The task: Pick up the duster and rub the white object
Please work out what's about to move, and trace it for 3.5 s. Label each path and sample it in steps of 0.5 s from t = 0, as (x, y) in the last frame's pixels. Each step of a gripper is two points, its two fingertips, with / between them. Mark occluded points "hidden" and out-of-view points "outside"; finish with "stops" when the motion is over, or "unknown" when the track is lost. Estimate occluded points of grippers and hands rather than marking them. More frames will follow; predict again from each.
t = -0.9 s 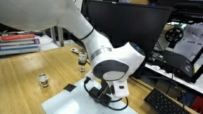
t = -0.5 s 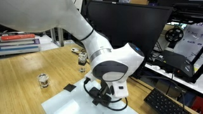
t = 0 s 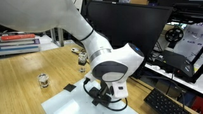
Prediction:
black duster: (100, 97) hidden (93, 107) (83, 95) (51, 106) hidden hidden hidden
robot gripper: (98, 99)/(102, 93) (90, 107)/(93, 100) (88, 110)/(90, 101) (79, 98)/(80, 89) (47, 110)/(51, 100) outside outside outside

